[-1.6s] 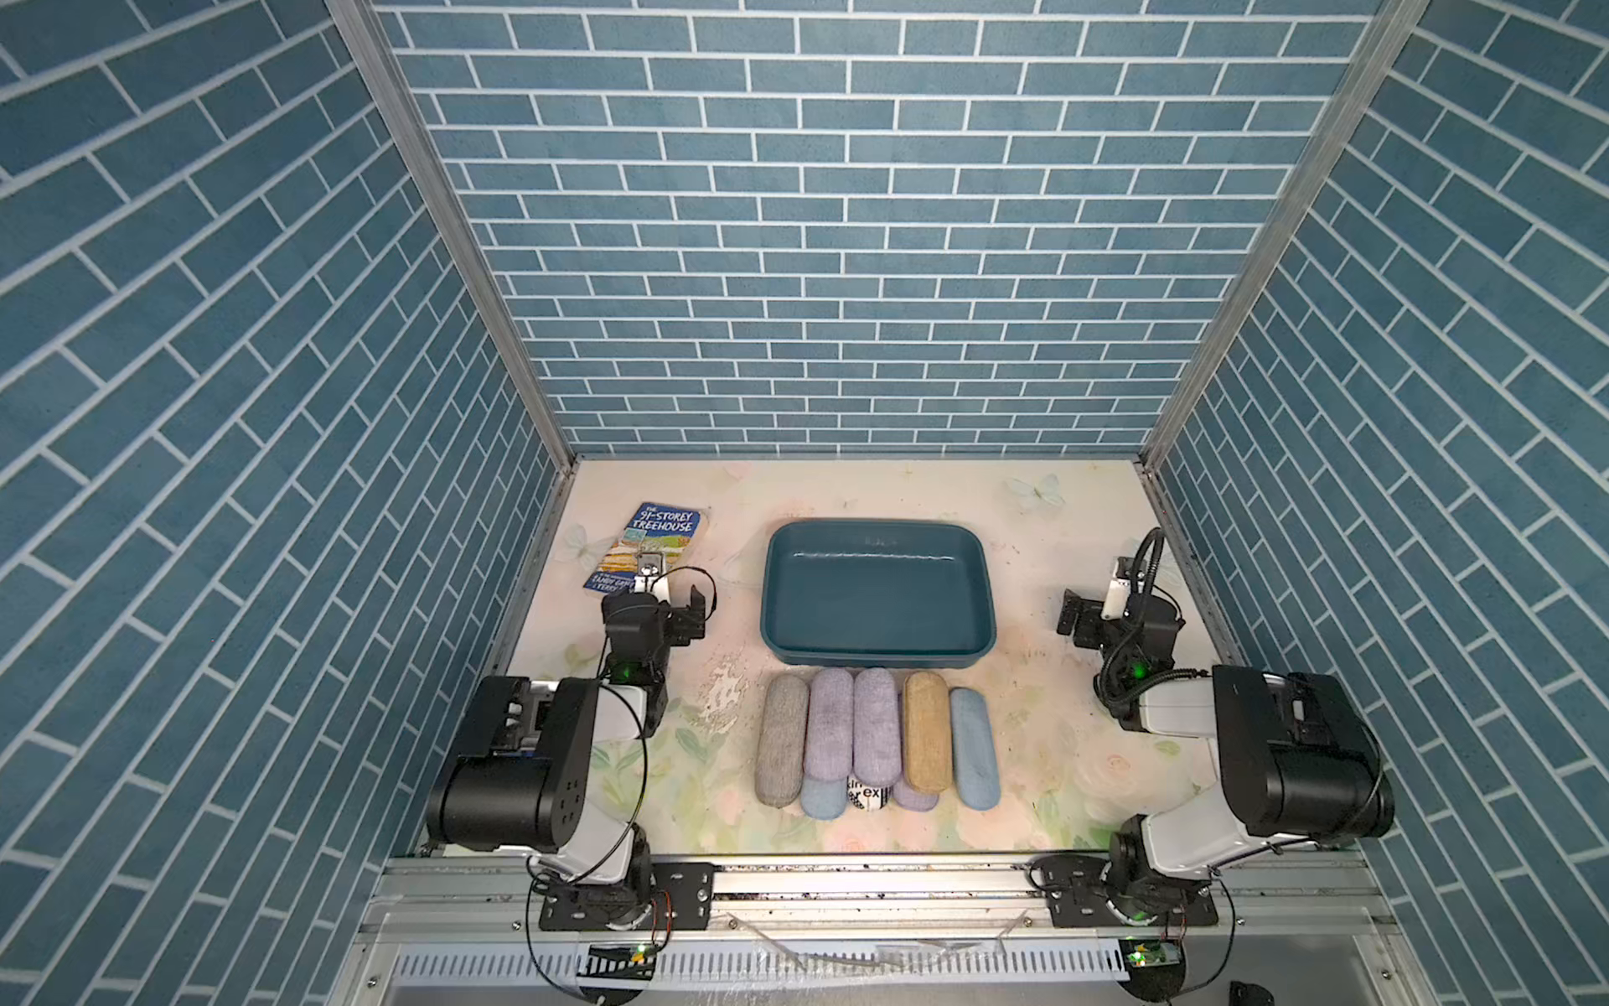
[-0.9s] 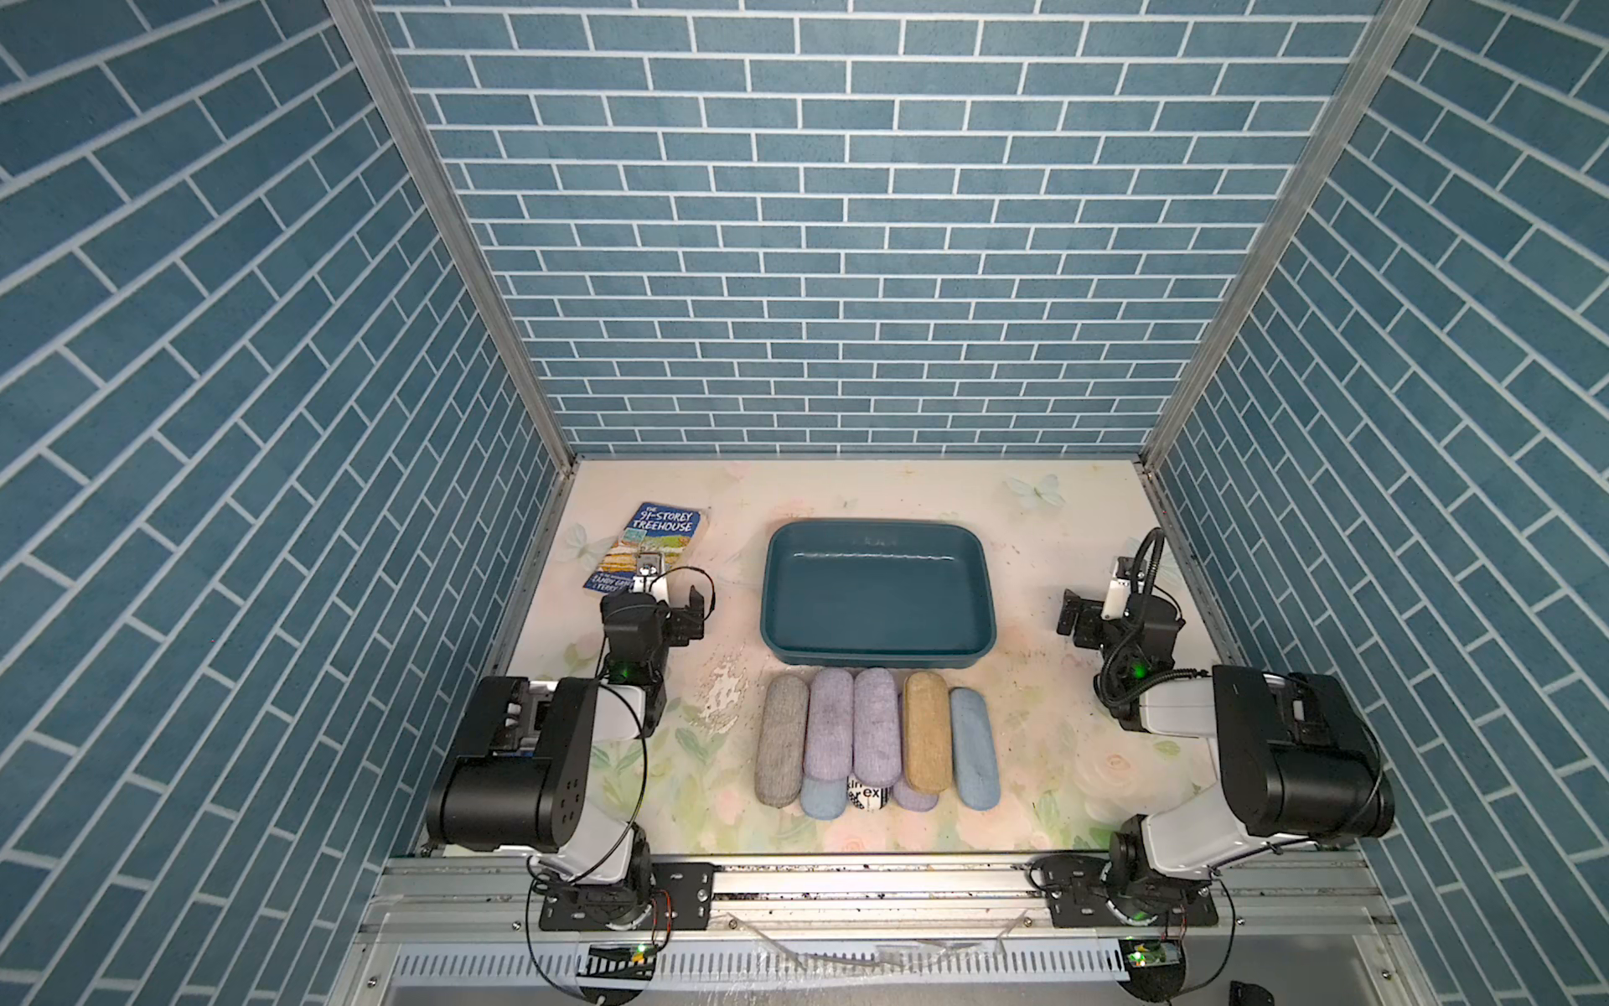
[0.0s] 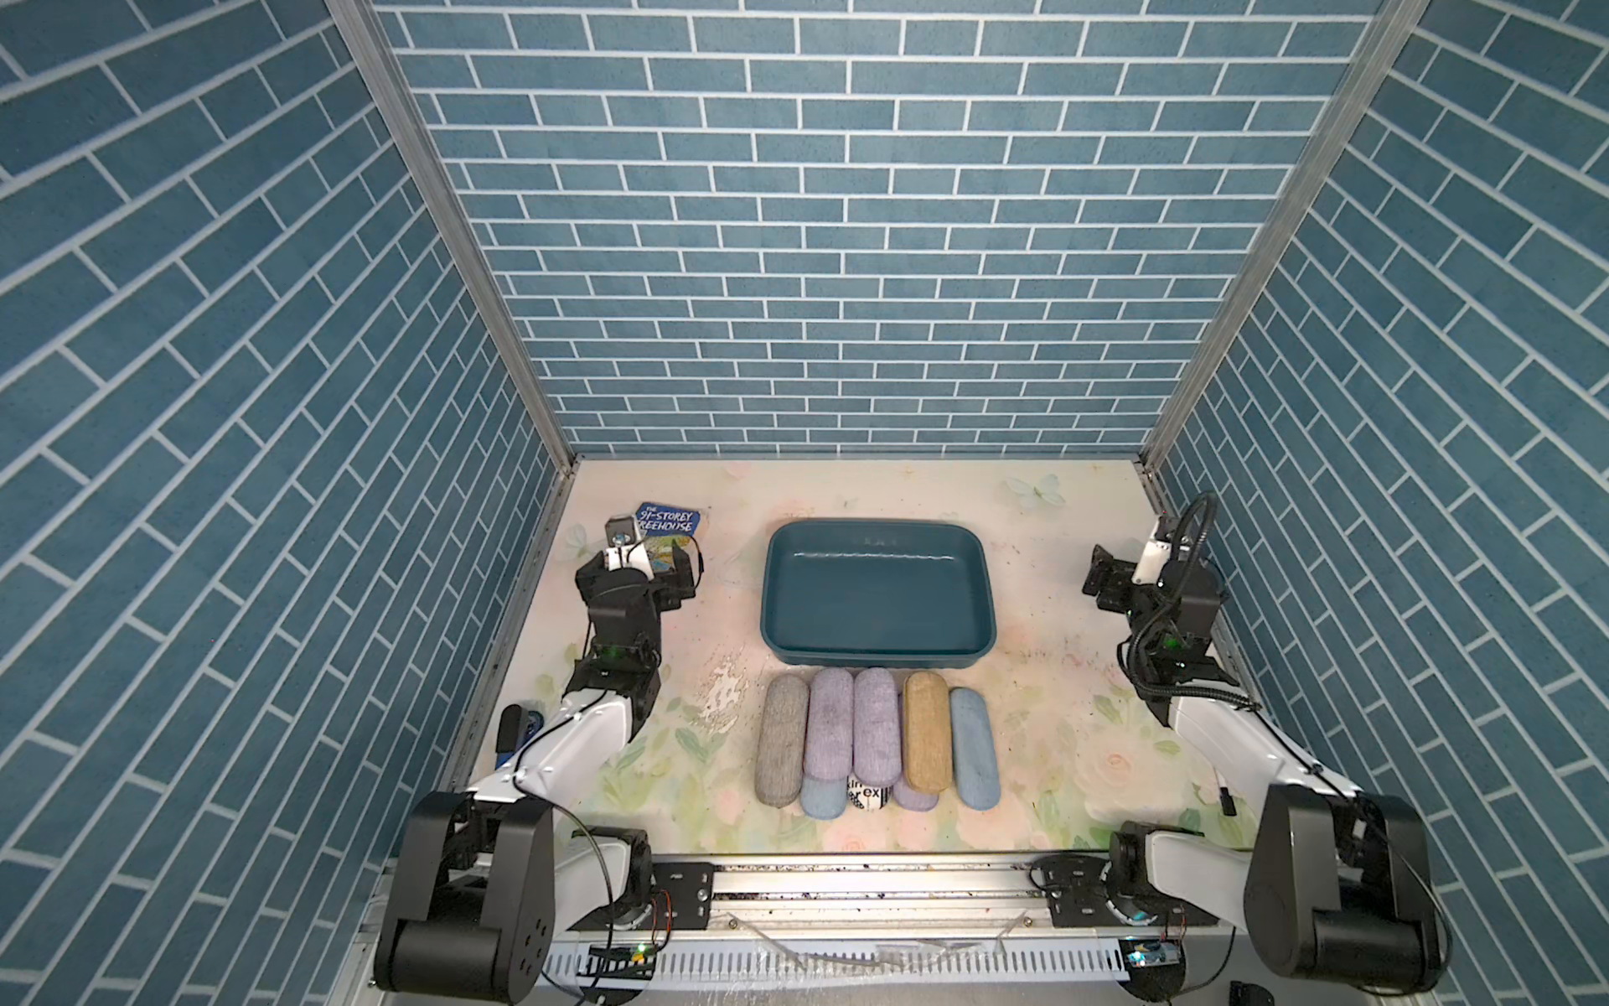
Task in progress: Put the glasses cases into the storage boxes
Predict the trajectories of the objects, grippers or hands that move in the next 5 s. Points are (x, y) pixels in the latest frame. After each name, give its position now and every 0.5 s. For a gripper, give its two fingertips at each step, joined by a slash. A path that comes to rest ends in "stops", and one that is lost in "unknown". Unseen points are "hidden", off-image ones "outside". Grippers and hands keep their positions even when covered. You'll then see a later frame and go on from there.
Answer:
grey glasses case: (782, 729) (782, 729) (782, 729) (782, 729) (782, 729) (782, 729) (782, 732) (775, 723) (781, 671) (805, 603) (817, 582)
left gripper: (591, 561)/(684, 551) (655, 610)/(732, 608) (720, 658)/(781, 665) (747, 708)/(803, 714) (754, 726)/(814, 729) (754, 729)/(812, 732) (757, 732)/(810, 734) (750, 721)/(804, 727) (757, 668)/(810, 675) (783, 598)/(833, 603) (797, 580)/(845, 585)
right gripper: (1096, 551)/(1177, 561) (1051, 603)/(1119, 612) (1006, 655)/(1062, 663) (1010, 666)/(1065, 674) stops

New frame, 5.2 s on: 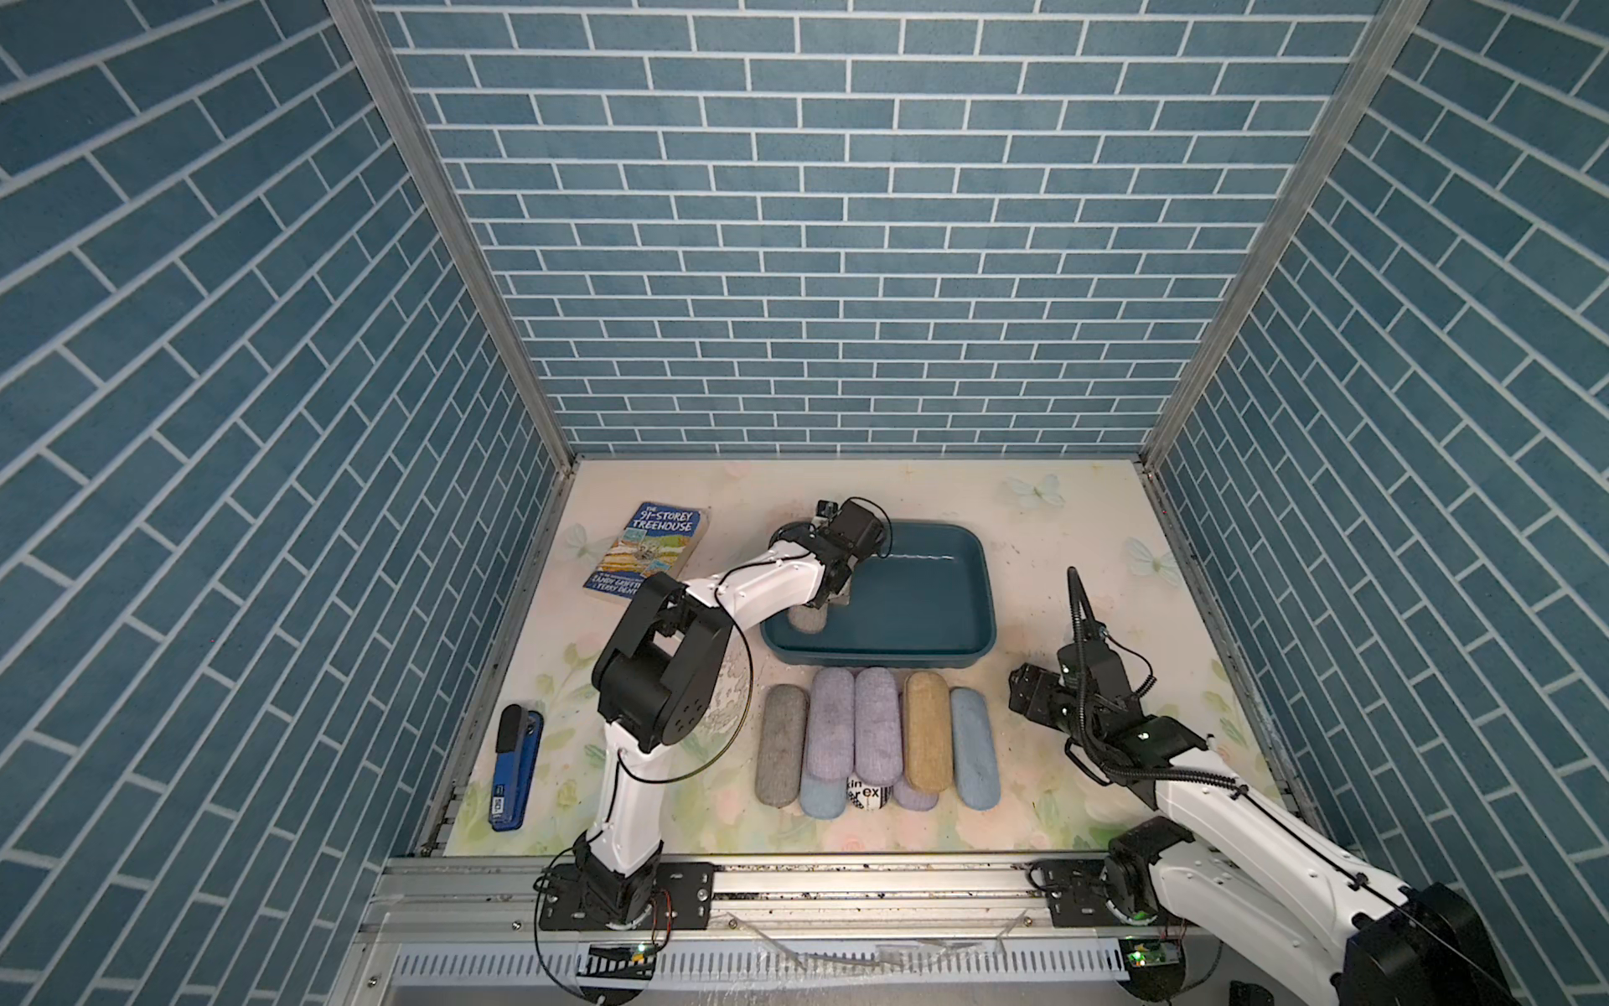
left gripper: (789, 583)/(837, 589) (784, 586)/(834, 591) (778, 588)/(830, 593) (789, 624)/(844, 630) (804, 668)/(861, 675) (804, 704)/(858, 710) (804, 716)/(857, 721) stops

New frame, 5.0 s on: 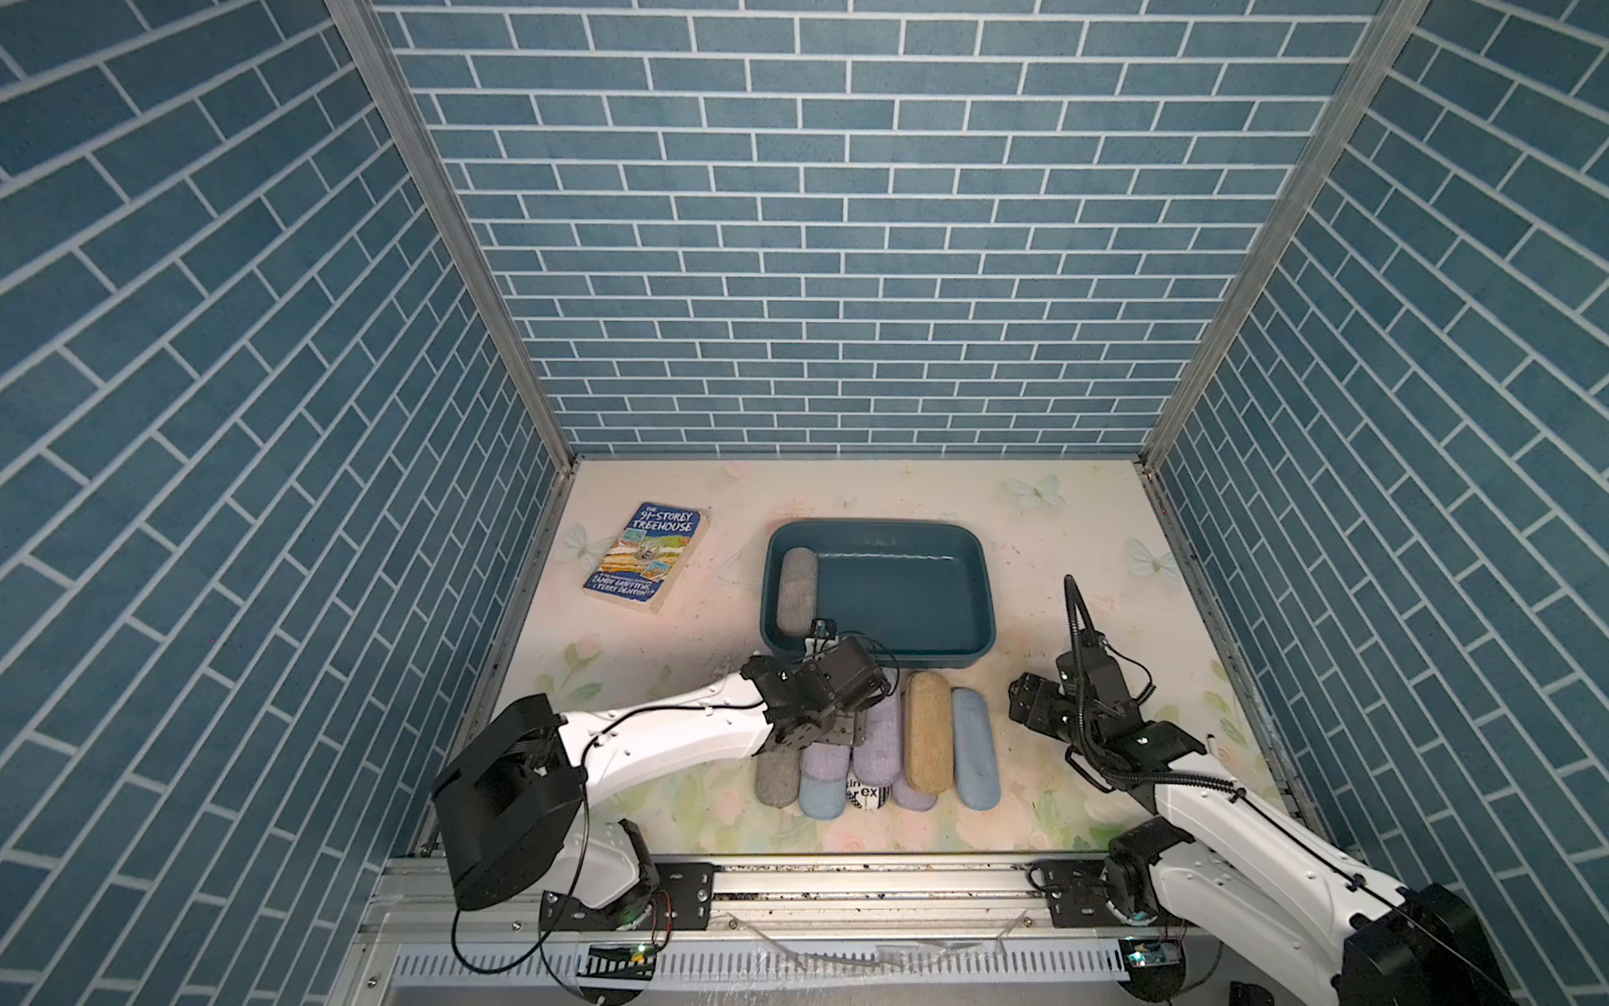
lavender glasses case: (830, 724) (830, 724) (828, 724) (823, 724) (825, 690) (835, 634) (843, 588) stops
left gripper: (804, 724)/(855, 729) (804, 726)/(857, 731) (803, 730)/(859, 736) (797, 732)/(852, 741) (801, 697)/(854, 707) (811, 640)/(864, 648) (821, 593)/(873, 600) (822, 591)/(872, 596) (817, 593)/(869, 598) (820, 586)/(876, 591) (822, 615)/(880, 620)

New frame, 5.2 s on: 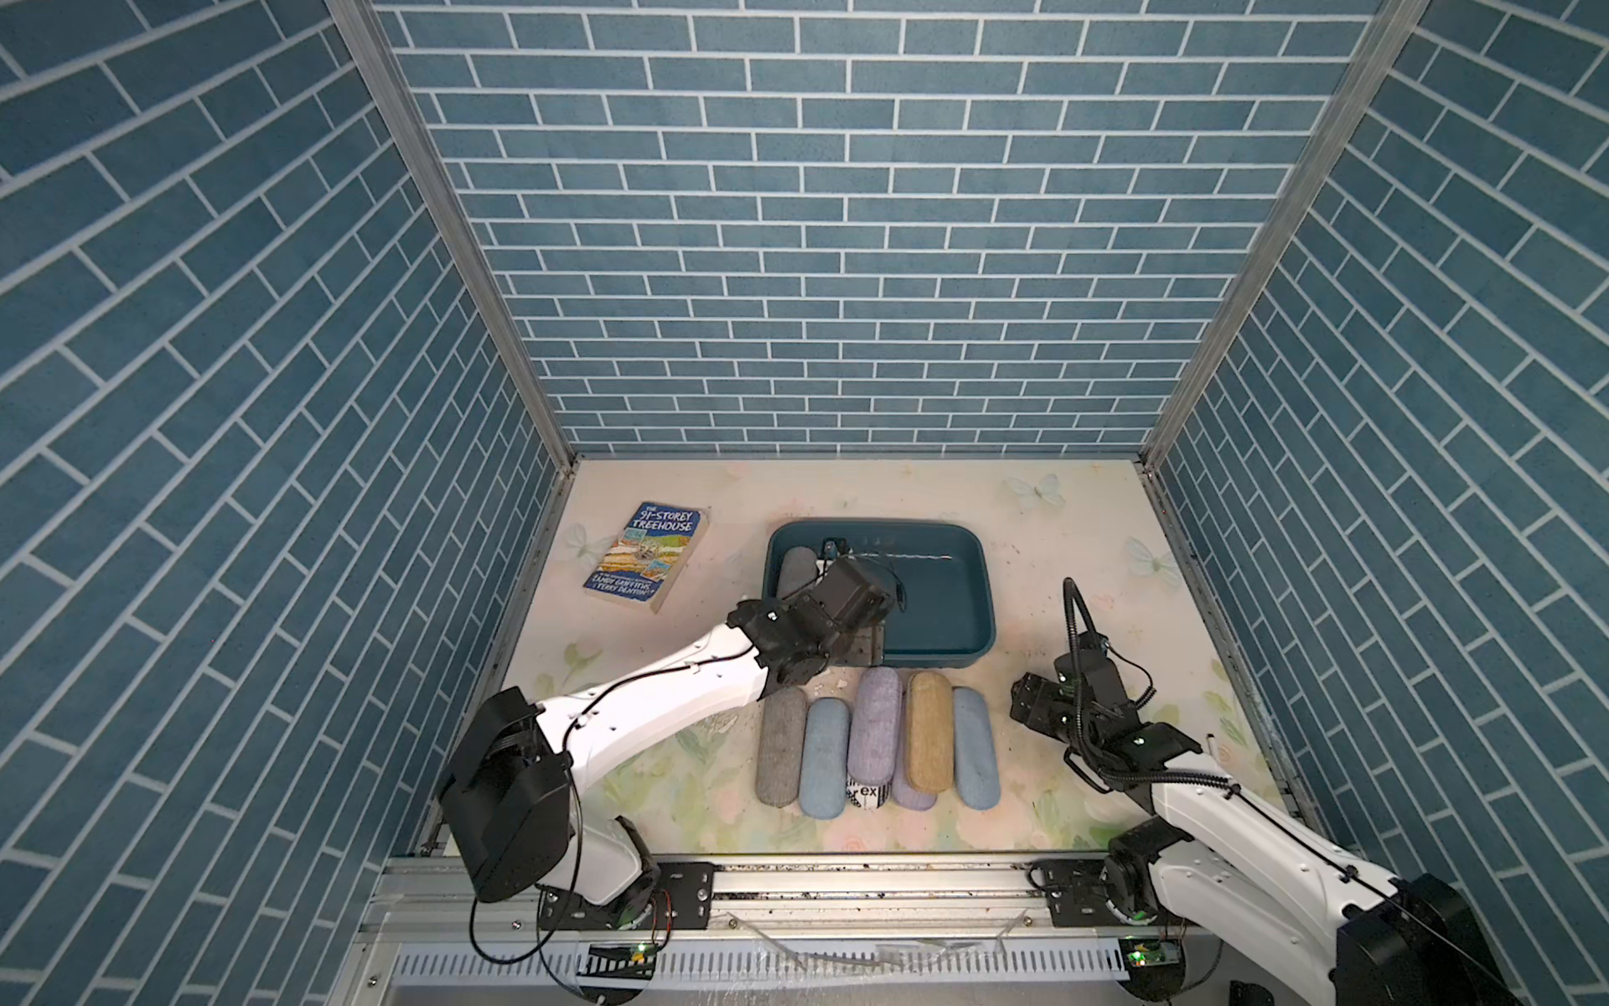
lavender glasses case: (875, 727) (875, 727) (875, 727) (870, 725) (867, 705) (876, 640) (880, 596) stops
left gripper: (822, 641)/(880, 646) (842, 715)/(898, 722) (845, 727)/(902, 732) (844, 728)/(897, 736) (840, 707)/(893, 717) (849, 642)/(904, 653) (855, 596)/(905, 604) (857, 594)/(907, 599) (857, 591)/(908, 596) (855, 591)/(909, 596) (855, 571)/(913, 576)

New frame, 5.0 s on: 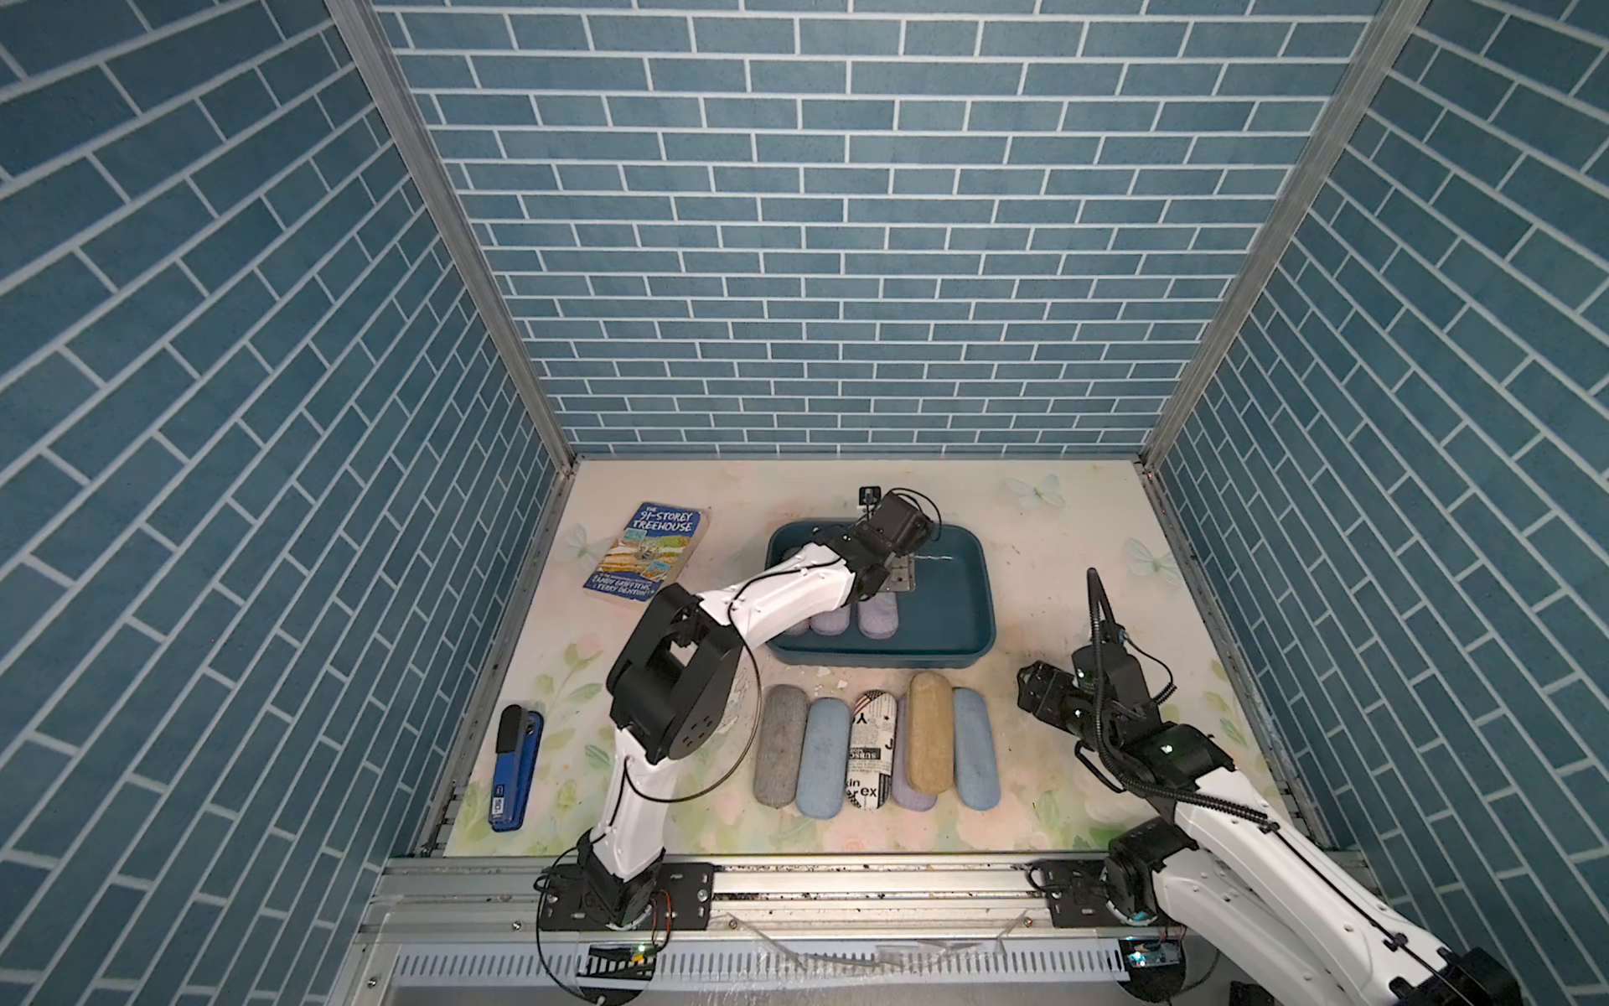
tan glasses case: (930, 732) (930, 732) (930, 732) (931, 732) (934, 734) (946, 725) (946, 671) (934, 609) (924, 595) (918, 594) (911, 596)
left gripper: (855, 571)/(913, 576) (822, 578)/(879, 583) (795, 596)/(853, 601) (789, 601)/(847, 606) (784, 601)/(841, 606) (778, 597)/(836, 602) (763, 593)/(820, 598) (744, 600)/(800, 605) (739, 603)/(793, 608) stops
right gripper: (1021, 672)/(1076, 679) (965, 683)/(1021, 690) (921, 697)/(976, 703) (905, 704)/(960, 708) (907, 717)/(962, 719) (918, 710)/(972, 710) (920, 656)/(973, 656) (911, 594)/(960, 594) (904, 582)/(949, 582) (898, 579)/(943, 579) (891, 574)/(938, 576)

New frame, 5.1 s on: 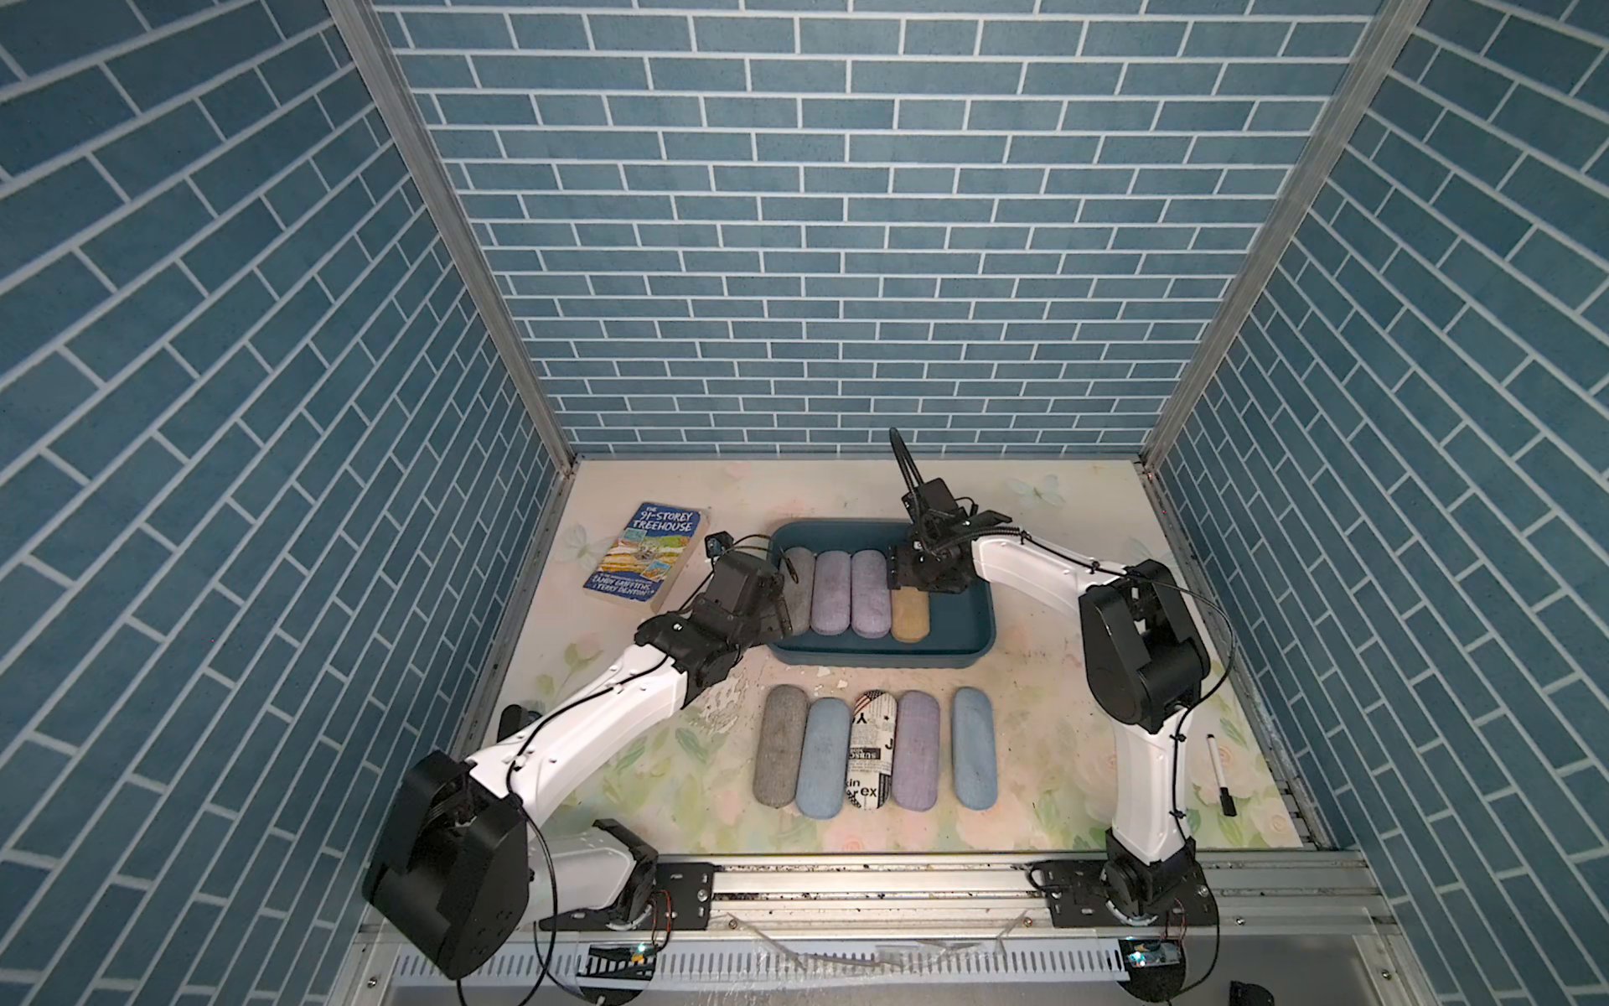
light blue glasses case: (973, 747) (973, 747) (973, 747) (973, 747) (973, 747) (973, 747) (975, 747) (998, 725) (973, 649) (954, 599) (945, 589)
right gripper: (890, 573)/(938, 576) (909, 556)/(963, 559) (926, 576)/(984, 579) (942, 653)/(998, 655) (958, 729)/(1013, 732) (948, 729)/(1003, 732) (950, 737)/(1001, 737) (972, 717)/(1025, 717) (950, 644)/(1001, 644) (930, 591)/(979, 591) (920, 578)/(968, 578)

